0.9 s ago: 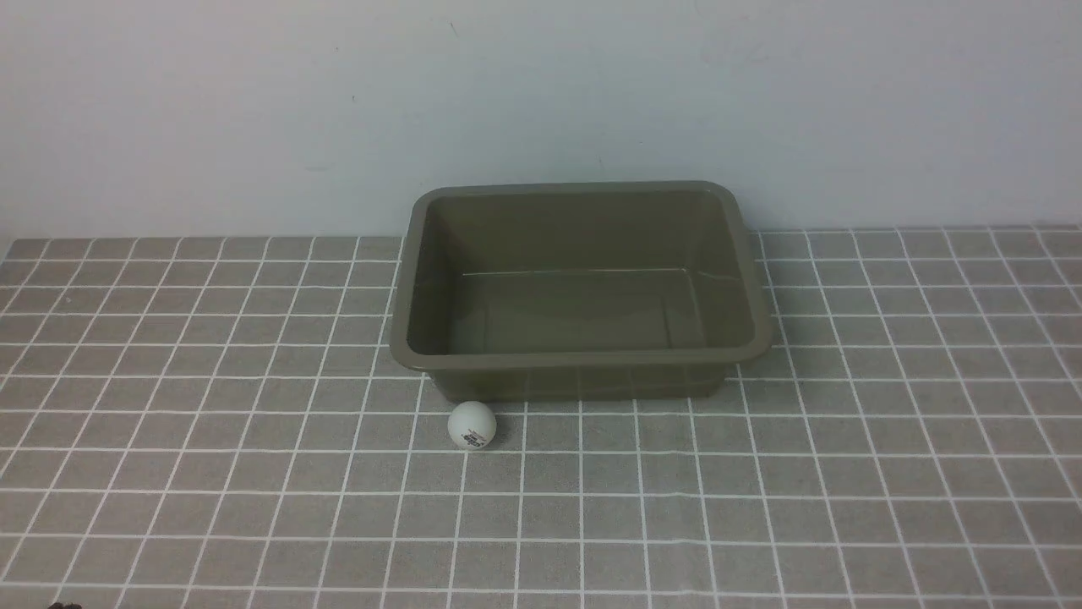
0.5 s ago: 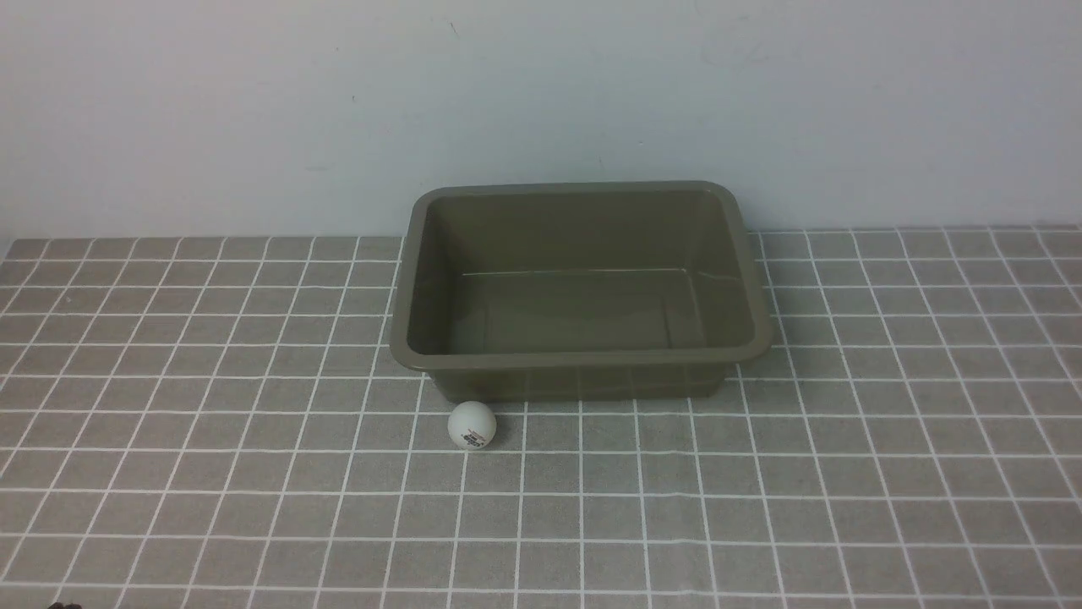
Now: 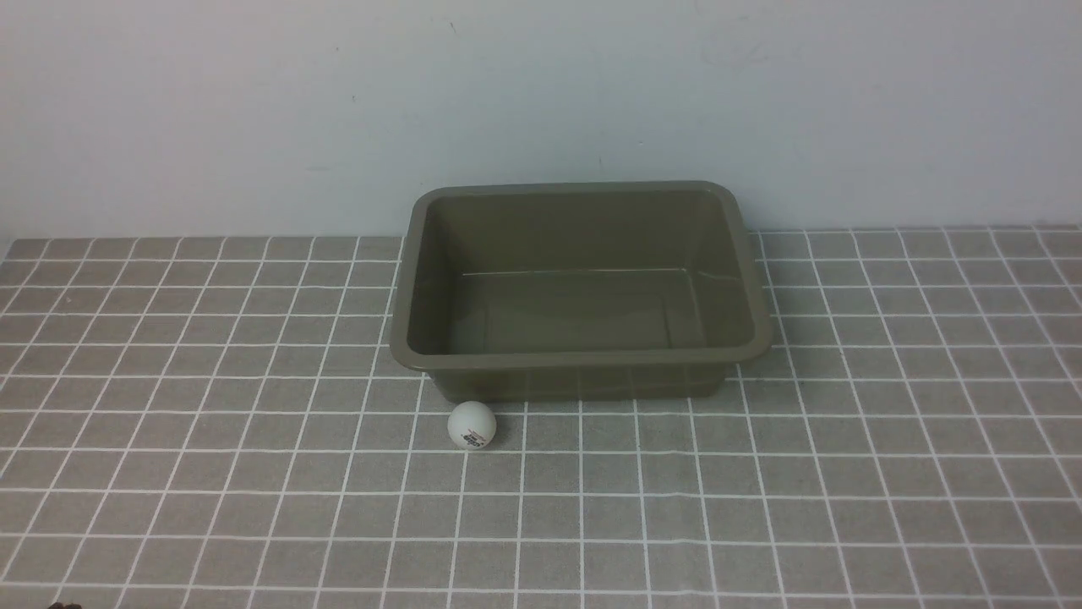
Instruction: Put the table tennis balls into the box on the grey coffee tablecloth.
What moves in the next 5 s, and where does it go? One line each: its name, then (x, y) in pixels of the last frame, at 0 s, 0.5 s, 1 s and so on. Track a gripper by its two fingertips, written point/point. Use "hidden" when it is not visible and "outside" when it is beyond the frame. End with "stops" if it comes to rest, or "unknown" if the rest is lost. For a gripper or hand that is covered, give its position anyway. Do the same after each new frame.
white table tennis ball: (472, 425) (472, 425) (472, 425) (472, 425) hidden hidden hidden (524, 257) (555, 286) (563, 269) (564, 265)
robot's left gripper: outside (22, 530)/(22, 530) (138, 492)/(138, 492) (321, 464)/(321, 464) (449, 432)/(452, 434) (443, 411)/(496, 440) (452, 437)/(487, 455) (499, 264)/(537, 284) (488, 248)/(533, 269) (350, 92)/(350, 92) (244, 360)/(244, 360)

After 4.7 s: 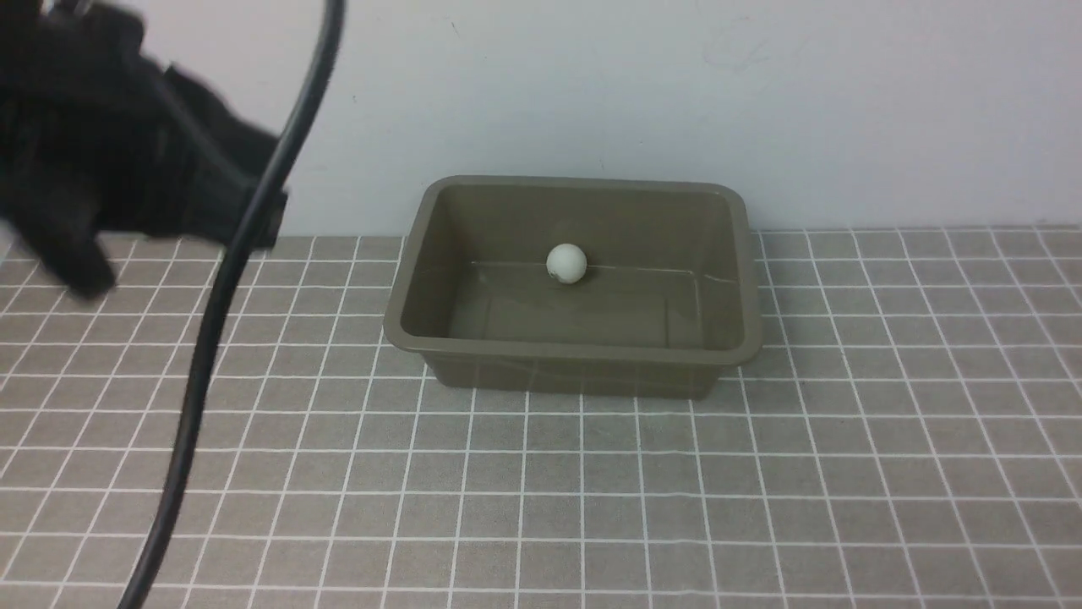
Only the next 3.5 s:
white table tennis ball: (566, 262) (563, 267) (558, 267) (553, 268) (548, 268) (543, 269) (548, 270) (553, 271)
robot's left gripper: (267, 168)/(267, 168) (243, 440)/(243, 440) (179, 435)/(179, 435) (7, 498)/(7, 498) outside stops

